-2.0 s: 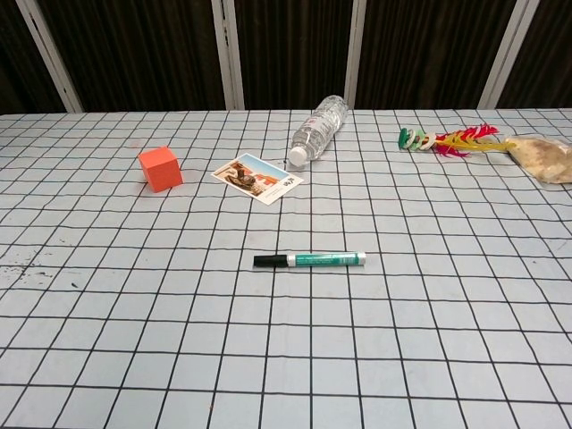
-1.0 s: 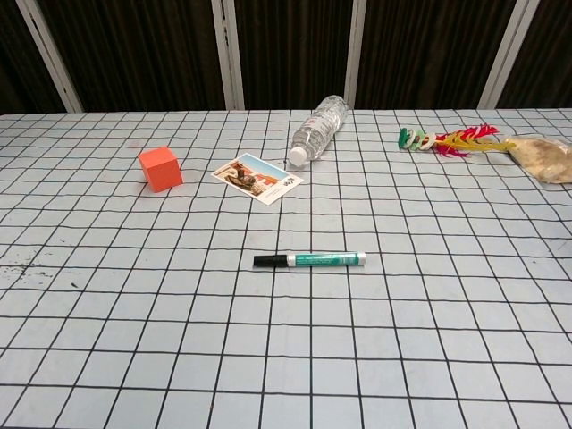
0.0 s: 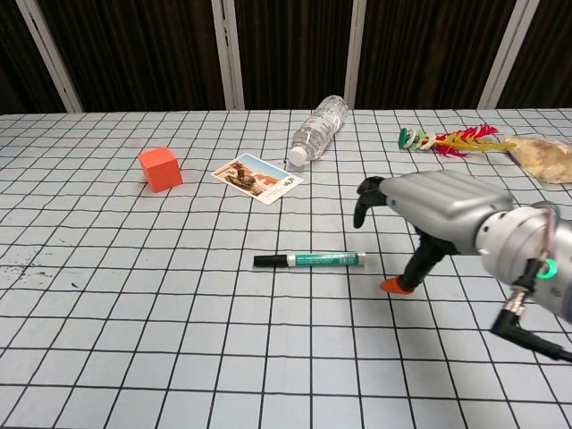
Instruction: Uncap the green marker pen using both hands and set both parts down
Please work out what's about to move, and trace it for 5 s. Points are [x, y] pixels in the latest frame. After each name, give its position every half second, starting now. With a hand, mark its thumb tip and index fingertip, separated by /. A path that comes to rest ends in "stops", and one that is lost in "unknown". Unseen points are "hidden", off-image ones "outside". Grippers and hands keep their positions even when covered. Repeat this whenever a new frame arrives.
green and white marker pen: [320, 260] [320, 260] [320, 260] [320, 260] [320, 261] [321, 264] [322, 262] [328, 245] [366, 187] [421, 101] [422, 53]
black marker cap: [271, 261] [271, 261] [271, 261] [271, 261] [271, 262] [272, 266] [272, 270] [277, 250] [309, 193] [351, 113] [343, 73]
right robot hand: [383, 286]/[357, 225] [334, 275]/[315, 235] [326, 265]/[311, 238] [334, 267]/[324, 247] [345, 267]/[339, 251] [343, 272]/[338, 256] [343, 268]/[338, 253] [351, 251]/[346, 235] [390, 193]/[385, 176] [448, 108]/[442, 86] [452, 59]/[446, 34]

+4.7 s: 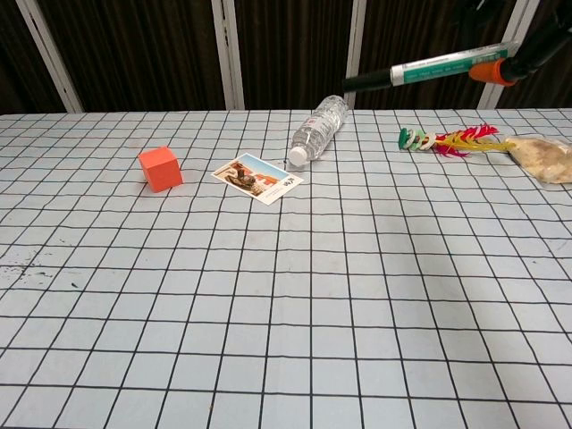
green and white marker pen: [444, 65] [408, 44] [357, 52] [315, 48] [294, 50] [284, 48] [291, 50] [298, 51] [304, 50] [307, 47] [316, 46]
black marker cap: [367, 81] [327, 68] [277, 77] [235, 74] [214, 78] [203, 77] [210, 80] [217, 80] [216, 76] [211, 76] [201, 78]
left robot hand: outside outside [139, 102]/[159, 24] [179, 109]/[194, 38] [201, 111]/[212, 46] [211, 111]/[217, 53] [211, 104]/[212, 61] [212, 100]/[210, 68] [210, 94]/[205, 65] [205, 93]/[200, 65] [194, 96]/[189, 68]
right robot hand: [473, 72]/[467, 48] [438, 50]/[432, 24] [389, 56]/[383, 31] [348, 50]/[343, 24] [326, 53]/[323, 26] [317, 49]/[315, 21] [323, 51]/[322, 23] [330, 54]/[329, 25] [336, 52]/[334, 25] [338, 49]/[337, 21] [348, 48]/[347, 20]

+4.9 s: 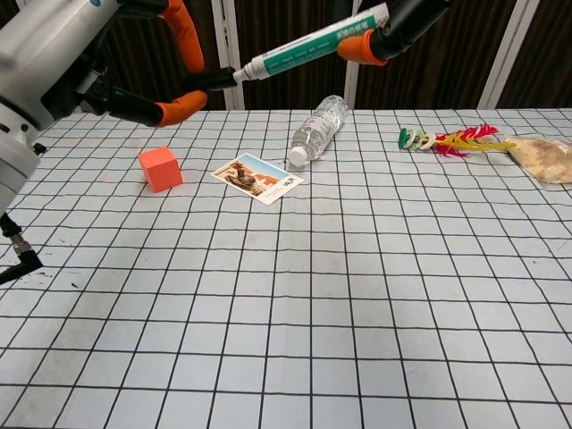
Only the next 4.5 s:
green and white marker pen: [309, 46] [363, 45] [416, 66] [435, 159] [429, 240] [408, 252] [376, 271] [376, 280] [382, 284] [382, 284]
black marker cap: [208, 80] [151, 65] [98, 103] [85, 201] [115, 242] [122, 272] [122, 272] [122, 272] [130, 272] [131, 273]
left robot hand: [202, 97]/[197, 70] [146, 84]/[136, 56] [94, 119]/[86, 93] [78, 214]/[75, 191] [107, 251]/[107, 230] [107, 264]/[130, 216] [63, 210]/[85, 154] [25, 175]/[49, 114] [6, 158]/[29, 94] outside
right robot hand: [341, 48]/[341, 20] [393, 47]/[392, 20] [445, 72]/[444, 46] [463, 166]/[461, 144] [454, 247]/[452, 228] [433, 259]/[431, 239] [400, 277]/[399, 258] [400, 286]/[397, 269] [432, 300]/[411, 255] [542, 232]/[511, 178]

